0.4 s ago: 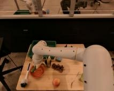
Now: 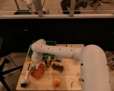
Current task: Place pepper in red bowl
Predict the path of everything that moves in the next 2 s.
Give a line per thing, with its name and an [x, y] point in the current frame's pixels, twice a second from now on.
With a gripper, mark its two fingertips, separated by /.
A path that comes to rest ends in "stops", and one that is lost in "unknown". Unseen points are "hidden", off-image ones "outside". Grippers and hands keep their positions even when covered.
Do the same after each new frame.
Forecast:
robot's right gripper: [35, 68]/[34, 67] [35, 68]/[35, 68] [36, 68]/[36, 68] [39, 69]/[32, 66] [41, 69]/[30, 65]

